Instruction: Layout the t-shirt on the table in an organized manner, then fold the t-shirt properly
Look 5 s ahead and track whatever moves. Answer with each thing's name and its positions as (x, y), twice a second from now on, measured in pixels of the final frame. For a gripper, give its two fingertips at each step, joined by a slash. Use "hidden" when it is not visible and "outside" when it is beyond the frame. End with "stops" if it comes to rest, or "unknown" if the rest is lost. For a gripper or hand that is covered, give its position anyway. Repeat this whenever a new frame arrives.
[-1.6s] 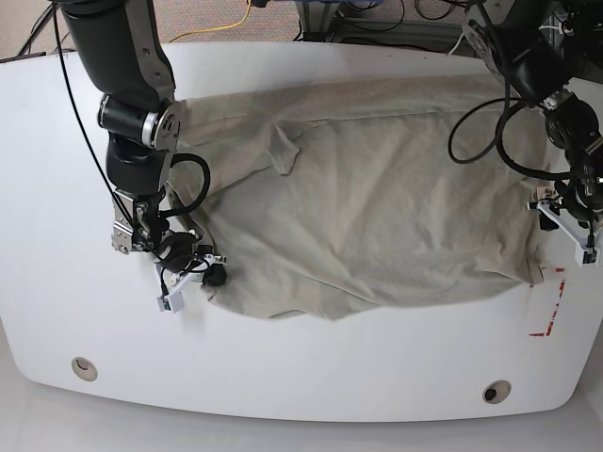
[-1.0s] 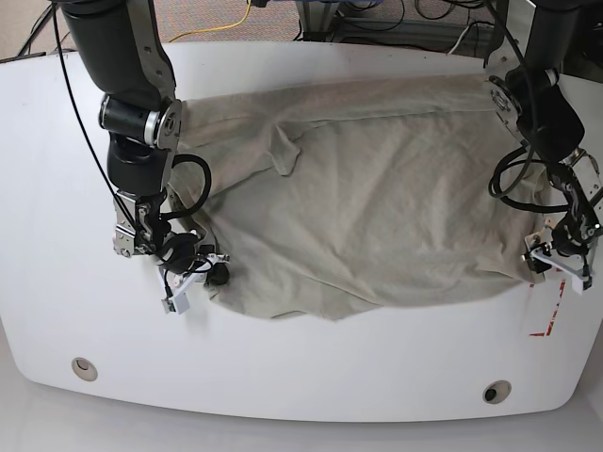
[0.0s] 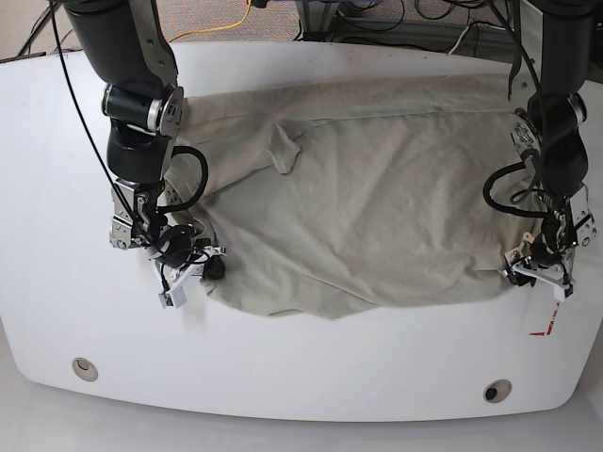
grey-beige t-shirt: (357, 193) (359, 192) (361, 188) (370, 225) (385, 339) (383, 429) (344, 363) (329, 243) (329, 179) (329, 176) (333, 172)
robot's left gripper: (539, 266)/(516, 278) (536, 261)/(534, 262) (527, 257)/(525, 258) (568, 285)/(566, 285) outside outside outside (564, 209)/(562, 209) (552, 162)/(551, 161) (552, 161)/(550, 160) (559, 143)/(551, 141)
robot's right gripper: (220, 278)/(218, 278) (219, 279)/(217, 279) (214, 276)/(212, 276) (198, 313)/(196, 313) (147, 440)/(145, 440) outside (90, 390)/(88, 390) (136, 221)/(134, 222) (142, 167)/(141, 167) (137, 151)/(135, 152) (152, 133)/(120, 142)

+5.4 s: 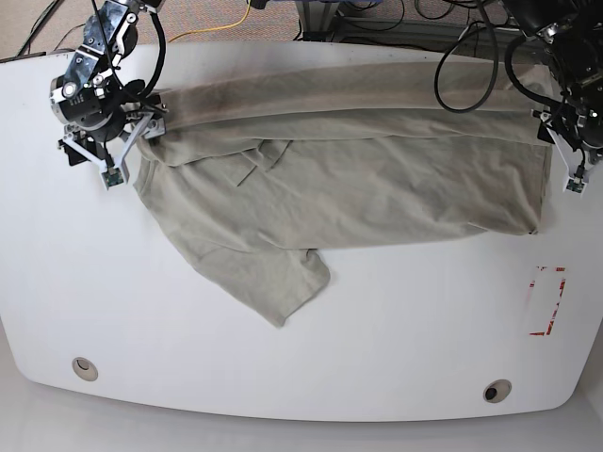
grey-beige t-shirt: (337, 168) (336, 167) (336, 167) (336, 168) (334, 178) (323, 199) (312, 220) (303, 236) stops
robot's left gripper: (586, 150)/(553, 139) outside/(577, 191) (541, 225)/(512, 214) (500, 198)/(500, 198) (489, 210)/(489, 210) (456, 252)/(456, 252) (460, 275)/(459, 275) (482, 299)/(458, 294) (520, 285)/(494, 277) (539, 239)/(512, 229) (540, 232)/(513, 221)
robot's right gripper: (154, 144)/(108, 156) (137, 179)/(90, 187) (167, 216)/(134, 219) (183, 205)/(181, 206) (203, 200)/(201, 200) (184, 239)/(183, 239) (147, 263)/(146, 263) (161, 281)/(136, 281) (164, 244)/(129, 252) (132, 209)/(98, 213) (143, 196)/(115, 198)

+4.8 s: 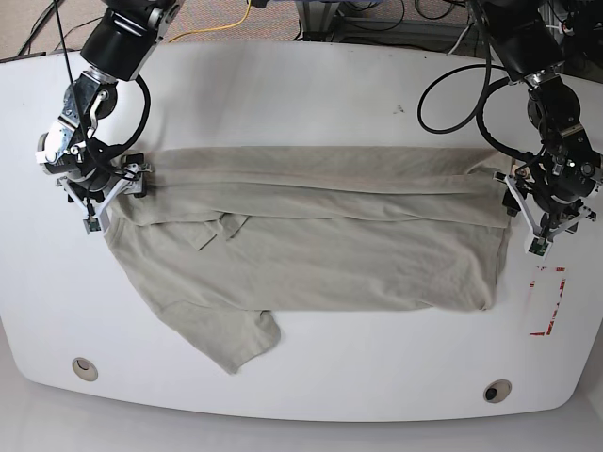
robot's left gripper: (538, 228)/(512, 217) (539, 231)/(513, 220) (538, 224)/(511, 213) (538, 223)/(511, 213) (538, 224)/(511, 213) (547, 221)/(520, 214) (542, 216)/(509, 211) (531, 232)/(500, 231) (506, 240)/(480, 237) (521, 233)/(489, 230) (510, 233)/(478, 230)
robot's right gripper: (140, 201)/(106, 204) (141, 199)/(125, 200) (142, 206)/(114, 208) (143, 215)/(112, 217) (136, 221)/(126, 221) (133, 220)/(130, 221) (131, 211)/(128, 212) (141, 213)/(138, 214) stops

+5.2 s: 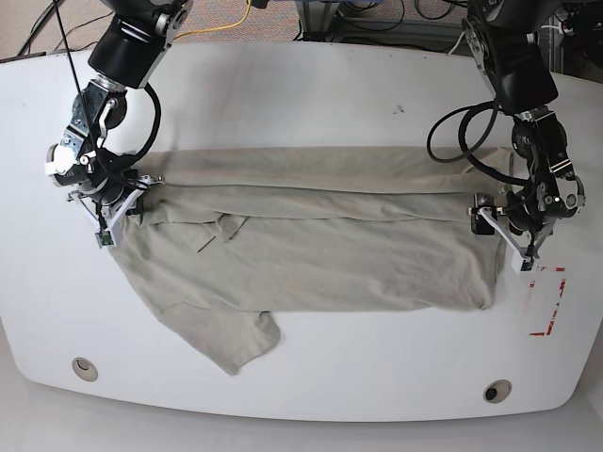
grey-beige t-shirt: (303, 236) (303, 236) (303, 236) (306, 235) (310, 238) (318, 239) (318, 239) (318, 239) (318, 239) (318, 238) (318, 232)
robot's left gripper: (509, 235)/(477, 234) (511, 226)/(480, 228) (497, 226)/(475, 225) (488, 222)/(486, 222) (500, 236)/(499, 236) (516, 231)/(514, 230) (517, 223)/(516, 222) (517, 222)/(516, 222) (517, 222)/(515, 222) (524, 225)/(523, 224) (531, 223)/(530, 222)
robot's right gripper: (140, 213)/(137, 213) (140, 213)/(137, 213) (140, 213)/(137, 213) (140, 213)/(137, 213) (124, 222)/(121, 223) (110, 211)/(106, 212) (141, 209)/(111, 213) (171, 202)/(137, 205) (156, 206)/(152, 207) (137, 191)/(136, 191) (145, 159)/(144, 159)

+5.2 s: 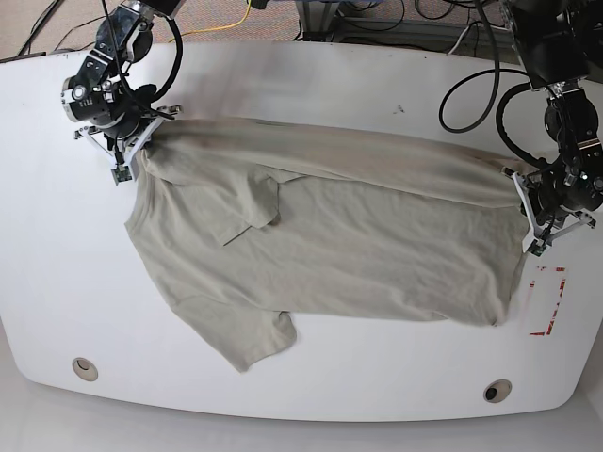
robot's left gripper: (526, 219)/(525, 218) (525, 208)/(524, 207) (537, 205)/(533, 203) (537, 210)/(534, 209) (538, 231)/(535, 229) (535, 232)/(532, 230) (535, 236)/(532, 234) (546, 246)/(521, 233) (563, 278)/(536, 265) (570, 258)/(541, 247) (566, 224)/(538, 216)
robot's right gripper: (146, 147)/(145, 147) (153, 139)/(152, 139) (153, 137)/(152, 137) (152, 137)/(151, 137) (151, 137)/(150, 138) (150, 137)/(149, 137) (150, 137)/(149, 137) (163, 137)/(131, 142) (152, 148)/(110, 152) (159, 138)/(121, 137) (154, 144)/(142, 143)

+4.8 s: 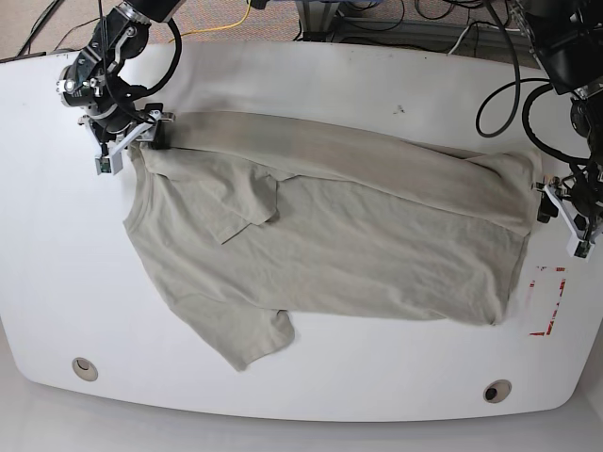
grey-beige t-shirt: (318, 226) (314, 225) (314, 225) (313, 218) (313, 201) (312, 183) (312, 170) (312, 160) (312, 157) stops
robot's left gripper: (570, 240)/(542, 230) (555, 209)/(528, 202) (529, 208)/(503, 201) (518, 201)/(501, 196) (513, 190)/(510, 189) (517, 149)/(514, 148) (511, 120)/(508, 118) (522, 122)/(505, 112) (538, 140)/(512, 124) (553, 185)/(527, 170) (557, 206)/(530, 192)
robot's right gripper: (160, 144)/(135, 143) (152, 144)/(146, 143) (152, 144)/(146, 143) (152, 144)/(146, 143) (147, 142)/(144, 142) (132, 118)/(130, 118) (124, 84)/(121, 85) (132, 80)/(108, 83) (132, 88)/(96, 93) (113, 111)/(77, 114) (114, 97)/(79, 101)

